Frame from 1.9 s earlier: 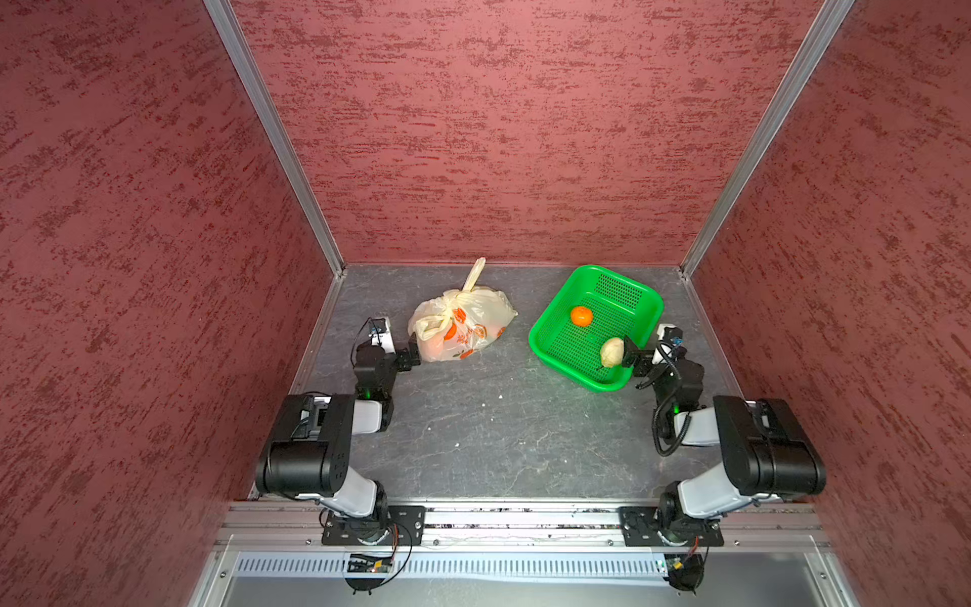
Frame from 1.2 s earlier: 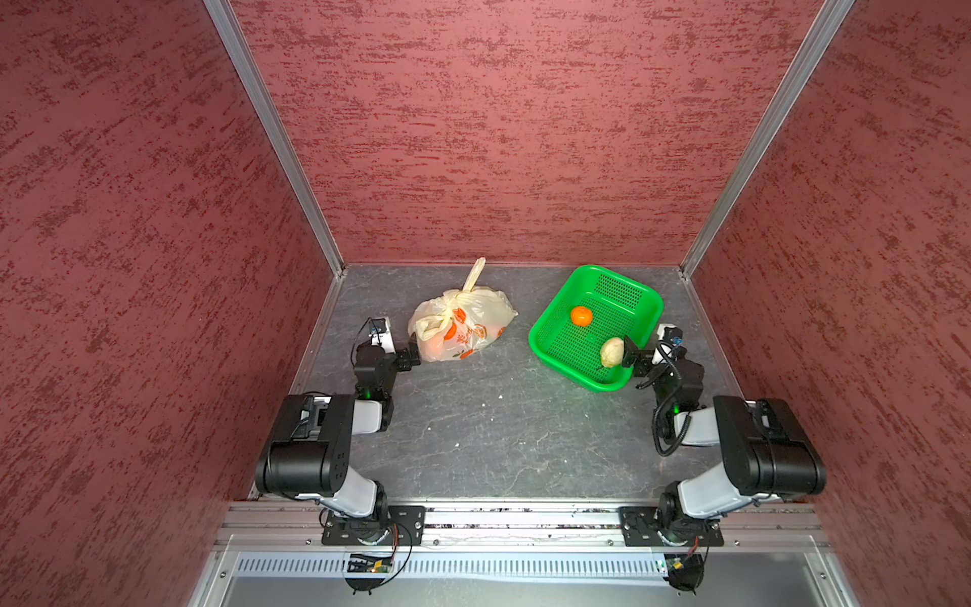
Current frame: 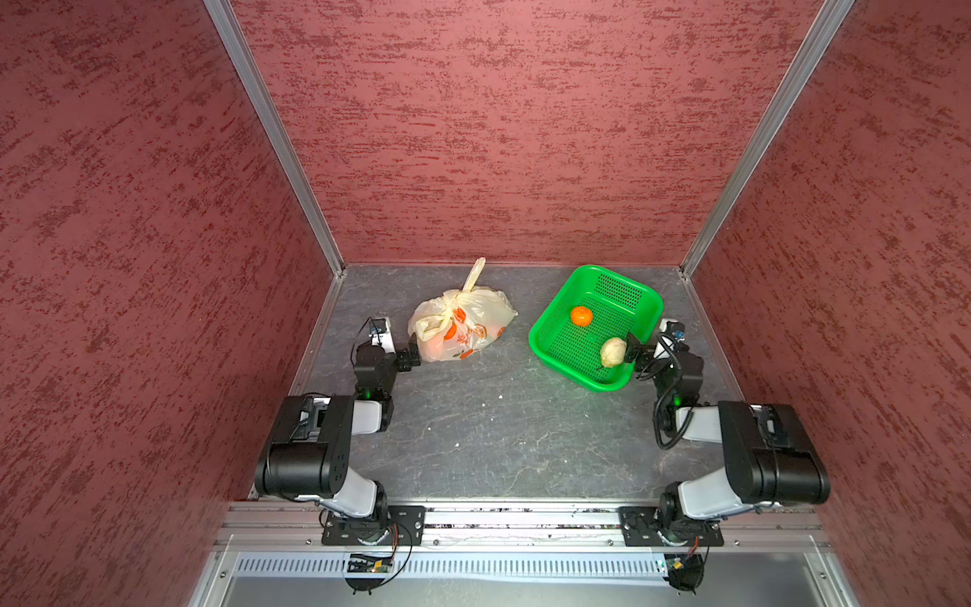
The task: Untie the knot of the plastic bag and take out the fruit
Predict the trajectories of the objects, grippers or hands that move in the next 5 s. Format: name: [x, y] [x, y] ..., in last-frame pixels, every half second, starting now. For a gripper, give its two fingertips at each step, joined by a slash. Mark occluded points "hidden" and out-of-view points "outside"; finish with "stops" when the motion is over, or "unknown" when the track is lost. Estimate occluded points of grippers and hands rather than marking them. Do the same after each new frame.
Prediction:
green plastic basket: [596, 326] [596, 326] [596, 326] [606, 331] [616, 336] [617, 337] [622, 337] [641, 329] [661, 320] [659, 309] [658, 302]
small orange: [581, 316] [581, 316] [581, 316] [587, 320] [593, 325] hidden [602, 329] hidden hidden hidden hidden
pale beige pear: [613, 352] [613, 352] [613, 352] [625, 355] [636, 358] [639, 358] [642, 359] hidden [675, 344] hidden hidden
robot's left gripper: [378, 337]/[414, 335] [387, 314]/[425, 315] [414, 325]/[449, 325] [417, 327]/[452, 327] [420, 331]/[454, 331] [425, 334]/[459, 334] [425, 337]/[459, 337] [425, 338]/[459, 337] [424, 339]/[458, 338] [423, 340]/[458, 339] [435, 294]/[469, 295]
robot's right gripper: [630, 333]/[666, 336] [622, 303]/[659, 312] [624, 350]/[663, 359] [648, 359]/[688, 369] [638, 324]/[678, 336] [562, 321]/[593, 326] [568, 325]/[582, 327] [584, 330]/[590, 330] [611, 316]/[617, 316] [604, 307]/[618, 305] [598, 292]/[624, 289]

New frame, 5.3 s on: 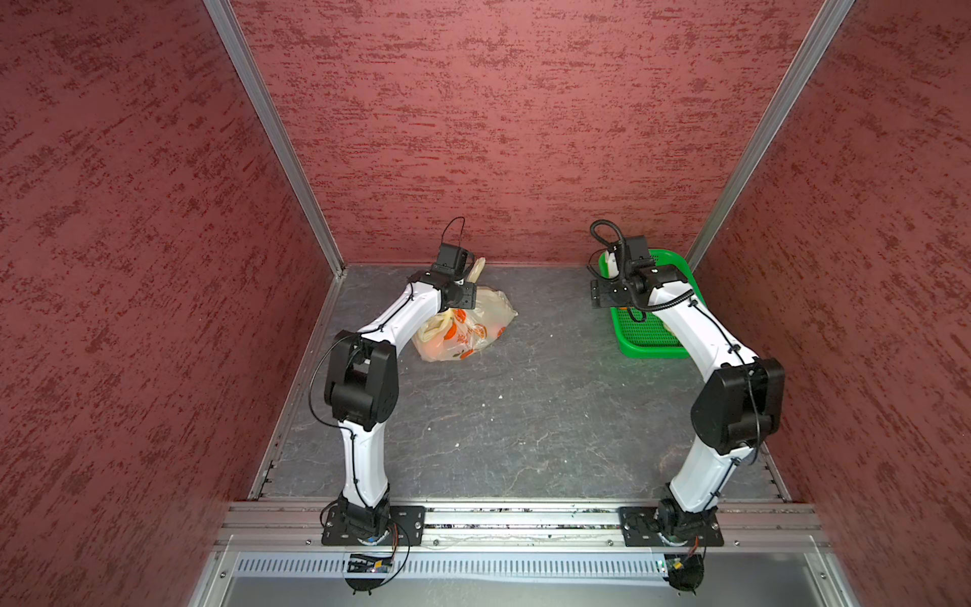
translucent plastic bag with orange print: [461, 323] [463, 326] [489, 358] [503, 370] [513, 377] [523, 384] stops
robot's left gripper: [446, 294]/[470, 296] [463, 305]/[463, 305] [491, 327]/[492, 327] [528, 351]/[546, 350] [490, 353]/[518, 353] [498, 360]/[517, 358] [511, 357]/[511, 357] [508, 352]/[509, 352] [492, 347]/[493, 347] [485, 350]/[485, 350] [497, 340]/[497, 340]
robot's right gripper: [595, 296]/[624, 295] [597, 308]/[626, 308] [590, 316]/[619, 316] [579, 330]/[607, 329] [559, 341]/[585, 338] [542, 354]/[567, 349] [532, 363]/[552, 357] [540, 356]/[540, 355] [560, 365]/[561, 365] [583, 378]/[589, 377] [540, 350]/[559, 345]

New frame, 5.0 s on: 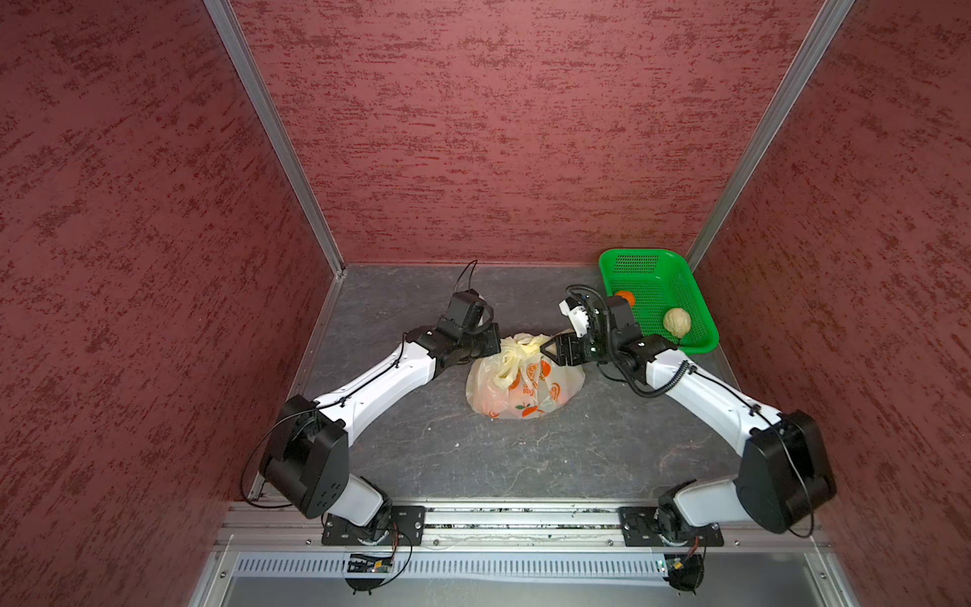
translucent plastic bag with orange print: [523, 378] [524, 381] [527, 385] [528, 384] [526, 380] [528, 375] [534, 379] [533, 392] [531, 401] stops
robot's left gripper: [497, 340]/[497, 340] [492, 339]/[492, 339] [475, 348]/[476, 348] [483, 343]/[483, 343] [479, 339]/[480, 339] [465, 347]/[465, 347] [480, 307]/[510, 308] [539, 309]/[567, 313] [558, 338]/[585, 349] [551, 362]/[572, 374] [541, 369]/[552, 376]
robot's right gripper: [540, 350]/[559, 345] [553, 351]/[554, 351] [584, 374]/[586, 374] [561, 345]/[583, 338] [564, 355]/[569, 353] [581, 358]/[581, 357] [585, 353]/[585, 353] [578, 373]/[579, 373] [578, 404]/[578, 404] stops

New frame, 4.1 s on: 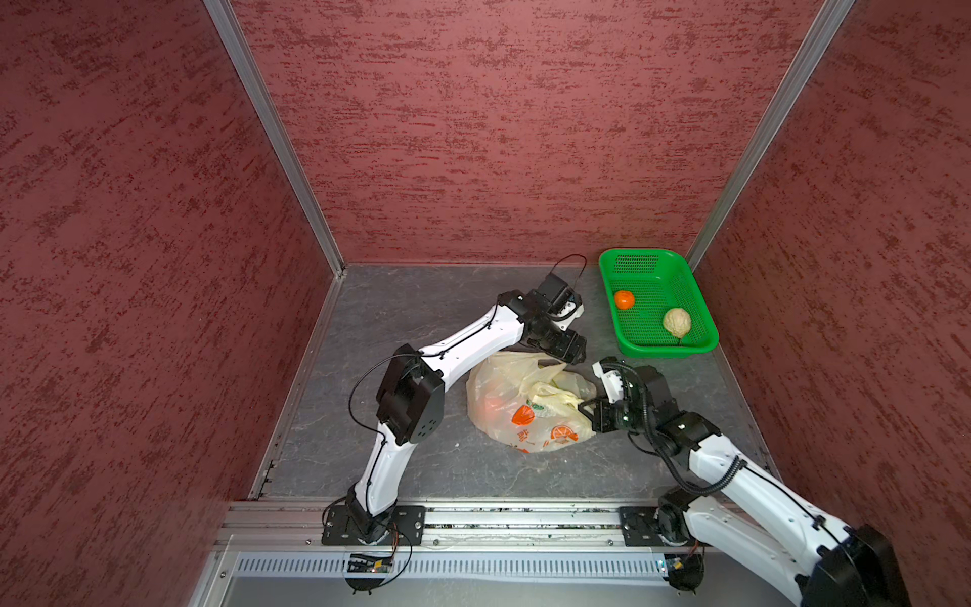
robot's left gripper: [556, 347]/[583, 358] [550, 364]/[568, 375] [541, 369]/[550, 375] [528, 352]/[529, 353] [500, 375]/[501, 376] [492, 396]/[493, 397] [482, 392]/[483, 392] [484, 409]/[485, 409] [471, 407]/[474, 407] [457, 373]/[502, 388] [479, 367]/[520, 383]
robot's right gripper: [577, 408]/[578, 408] [576, 410]/[577, 410] [577, 408]/[577, 408] [578, 404]/[579, 404] [579, 383]/[592, 383] [509, 393]/[531, 377] [515, 408]/[544, 384] [521, 385]/[552, 362] [546, 343]/[581, 328] [532, 352]/[567, 336] [530, 352]/[565, 338]

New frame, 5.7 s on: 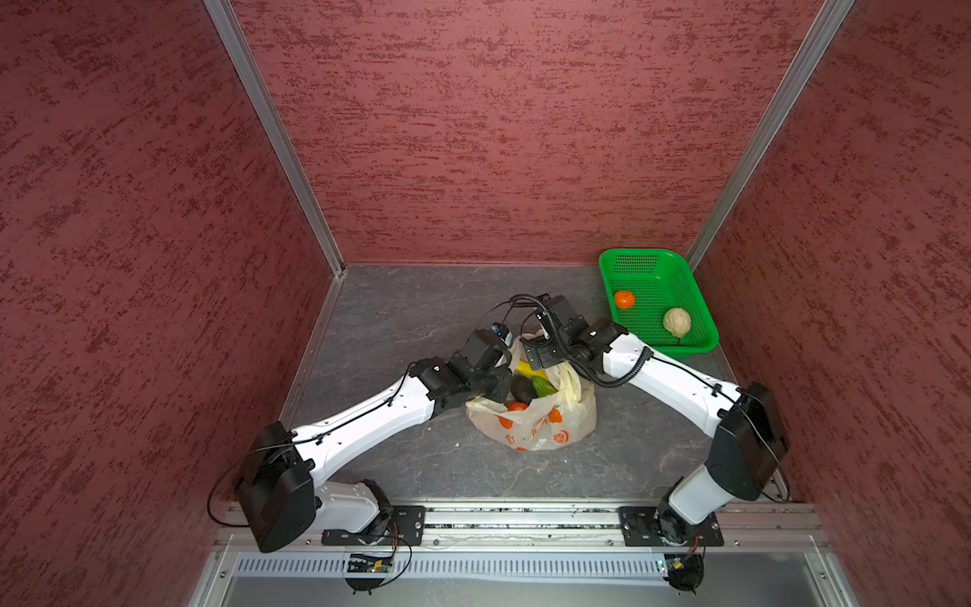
translucent plastic bag with orange print: [532, 396] [531, 396] [531, 399] [531, 402] [535, 398] [543, 382] [539, 385] [542, 416] stops
robot's left gripper: [498, 375]/[510, 379] [493, 366]/[493, 366] [495, 378]/[496, 379] [494, 376]/[495, 377] [496, 391]/[496, 392] [497, 393]/[497, 394] [493, 384]/[494, 384] [492, 394]/[492, 394] [484, 420]/[485, 420] [488, 404]/[489, 404] [493, 418]/[494, 419]
robot's right gripper: [530, 352]/[565, 339] [538, 345]/[575, 332] [526, 356]/[562, 347] [508, 393]/[538, 388] [527, 358]/[565, 358] [536, 355]/[573, 350] [534, 404]/[570, 393] [553, 462]/[588, 445] [528, 445]/[564, 430] [515, 442]/[552, 433] [512, 418]/[548, 416]

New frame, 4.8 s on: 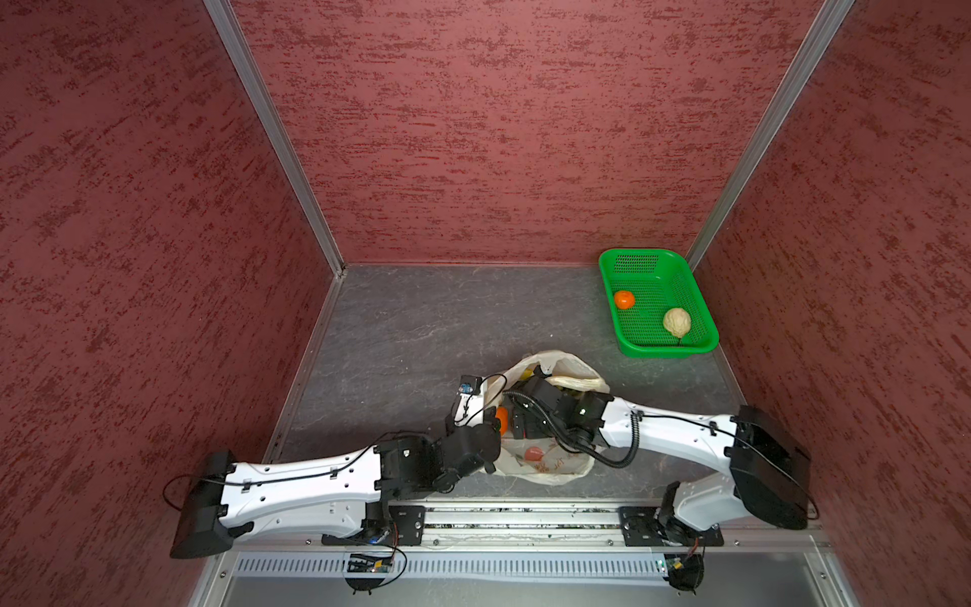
translucent plastic bag with orange print: [543, 417] [540, 419] [539, 409] [538, 398] [537, 390] stops
red apple: hidden [525, 428] [527, 420] [529, 412] [531, 404] [530, 399] [553, 378] [593, 346] [632, 313] [639, 318] [637, 323]
robot's right gripper: [512, 422]/[549, 420] [510, 414]/[545, 413] [508, 374]/[542, 372] [517, 396]/[552, 393] [524, 400]/[546, 399] [522, 399]/[542, 397] [523, 390]/[544, 389] [568, 321]/[589, 325] [630, 293]/[649, 304] [632, 316]/[649, 326] [627, 310]/[658, 325]

